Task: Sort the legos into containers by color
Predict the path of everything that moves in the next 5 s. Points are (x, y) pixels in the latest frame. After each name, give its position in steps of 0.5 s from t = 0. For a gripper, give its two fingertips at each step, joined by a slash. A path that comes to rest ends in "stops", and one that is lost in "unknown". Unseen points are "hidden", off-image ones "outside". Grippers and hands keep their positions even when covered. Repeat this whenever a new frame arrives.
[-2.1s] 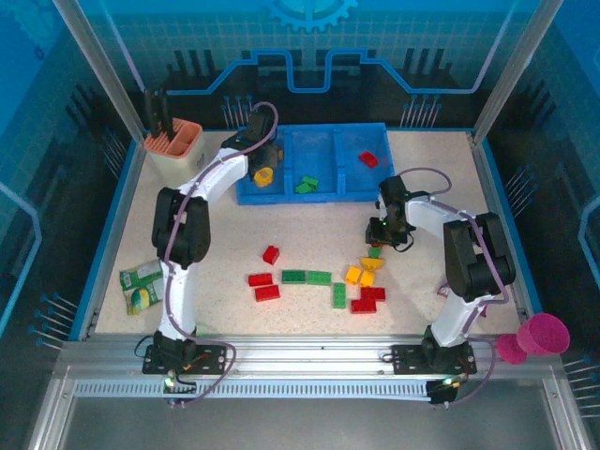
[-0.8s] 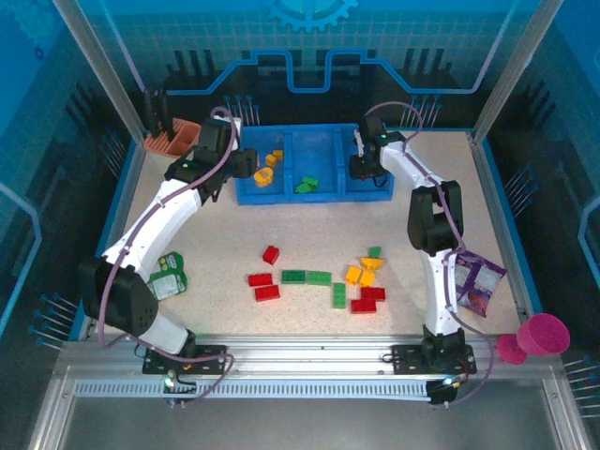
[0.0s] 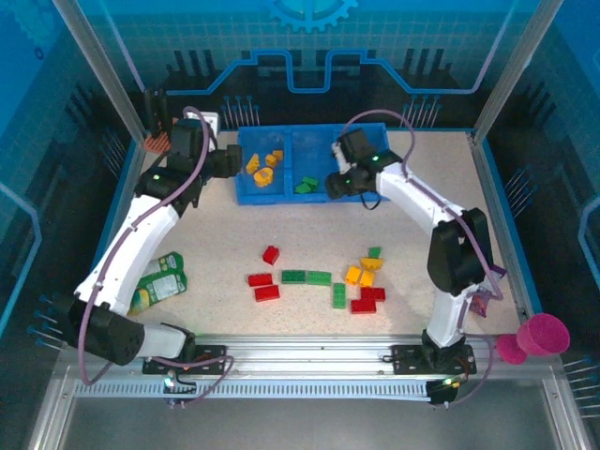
red sloped lego: (271, 255) (271, 255) hidden hidden hidden hidden hidden hidden (356, 163) stops
robot's left gripper: (199, 149)/(232, 151) (193, 177)/(227, 181) (186, 177)/(222, 181) (186, 176)/(222, 180) (193, 181)/(229, 186) (194, 179)/(231, 186) (196, 181)/(232, 188) (197, 182)/(233, 189) (184, 178)/(222, 185) (173, 180)/(213, 185) (173, 181)/(212, 186)
robot's right gripper: (332, 191)/(351, 185) (262, 239)/(273, 221) (264, 255)/(273, 235) (269, 262)/(277, 245) (290, 238)/(297, 228) (344, 173)/(355, 166) (355, 168)/(367, 163) (355, 166)/(370, 159) (291, 194)/(298, 178) (260, 275)/(258, 257) (262, 285)/(259, 266)

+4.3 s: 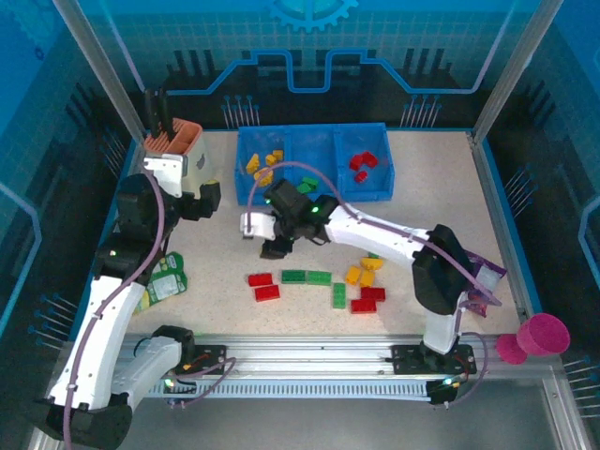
long red lego: (260, 279) (259, 279) (259, 279) (264, 268) (301, 212) (362, 158) (365, 163) (369, 168) stops
robot's right gripper: (262, 252)/(263, 233) (262, 284)/(259, 265) (260, 284)/(258, 268) (255, 278)/(254, 271) (293, 208)/(295, 201) (356, 150)/(363, 144) (364, 168)/(370, 164) (361, 169)/(371, 162) (314, 177)/(322, 160) (271, 266)/(263, 239) (263, 296)/(253, 273)

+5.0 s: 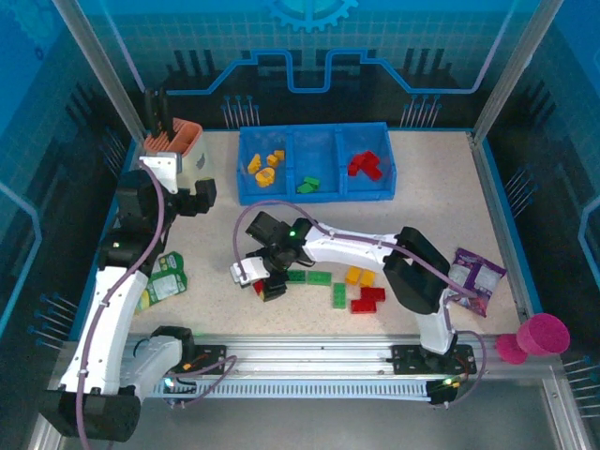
long red lego: (265, 284) (266, 284) (267, 284) (284, 261) (354, 161) (368, 163) (363, 177) (361, 186) stops
long dark green lego: (293, 277) (293, 277) (293, 277) (296, 274) (307, 264) (307, 264) (307, 264) (307, 264) (307, 264) (307, 264) hidden
robot's right gripper: (263, 296)/(253, 272) (266, 300)/(256, 277) (265, 298)/(259, 282) (273, 276)/(271, 267) (352, 162)/(358, 155) (365, 156)/(373, 150) (361, 169)/(370, 161) (358, 168)/(369, 159) (345, 176)/(356, 162) (325, 259)/(334, 238) (300, 275)/(311, 252)

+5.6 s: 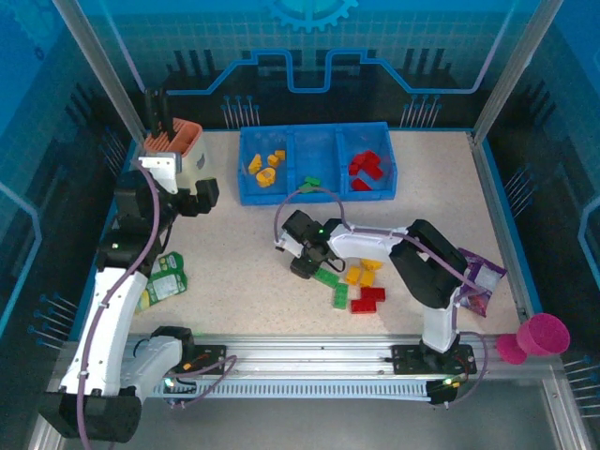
robot's left gripper: (173, 179)/(211, 180) (177, 180)/(214, 182) (181, 182)/(218, 183) (224, 197)/(254, 211) (285, 236)/(297, 266) (318, 261)/(319, 293) (329, 269)/(328, 291) (322, 277)/(323, 286) (307, 176)/(314, 182) (308, 155)/(316, 160) (306, 152)/(316, 157)
robot's right gripper: (301, 270)/(307, 257) (302, 224)/(307, 217) (299, 160)/(304, 154) (304, 170)/(313, 160) (303, 165)/(323, 141) (335, 143)/(367, 124) (363, 174)/(396, 161) (371, 172)/(404, 162) (367, 177)/(400, 167) (362, 181)/(393, 170) (359, 187)/(388, 177)

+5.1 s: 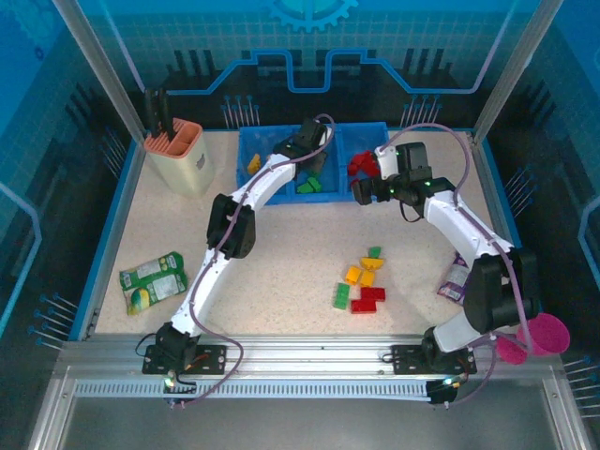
long green lego: (341, 296) (341, 296) (341, 296) (341, 296) (341, 296) (340, 296) (338, 296) (308, 252) (310, 181) (318, 172) (324, 180)
robot's left gripper: (306, 152)/(317, 158) (301, 150)/(317, 159) (297, 166)/(314, 176) (307, 257)/(330, 265) (324, 287)/(348, 293) (336, 288)/(358, 295) (331, 291)/(345, 293) (298, 264)/(309, 266) (302, 158)/(311, 159) (301, 159)/(314, 160) (310, 161)/(327, 165)
robot's right gripper: (358, 189)/(387, 179) (355, 188)/(384, 178) (355, 188)/(384, 179) (362, 190)/(392, 186) (366, 197)/(395, 194) (366, 197)/(394, 196) (365, 196)/(393, 196) (368, 195)/(397, 194) (370, 199)/(399, 198) (374, 195)/(403, 194) (373, 195)/(403, 194)

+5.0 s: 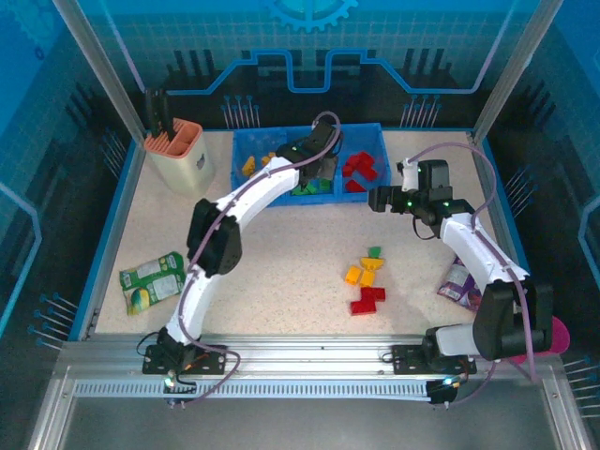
square yellow lego: (352, 275) (352, 275) hidden hidden hidden hidden hidden hidden hidden hidden (262, 175)
robot's left gripper: (311, 161)/(327, 165) (325, 239)/(343, 250) (334, 265)/(355, 275) (333, 271)/(354, 280) (337, 274)/(358, 283) (339, 273)/(355, 279) (334, 261)/(343, 264) (287, 181)/(297, 182) (252, 159)/(262, 158) (250, 167)/(264, 166) (254, 162)/(270, 161)
robot's right gripper: (373, 195)/(403, 194) (378, 195)/(409, 196) (377, 199)/(407, 200) (373, 202)/(403, 203) (373, 202)/(403, 204) (372, 203)/(402, 204) (372, 204)/(402, 205) (373, 205)/(402, 205) (372, 212)/(401, 212) (357, 238)/(386, 238) (364, 248)/(382, 248)

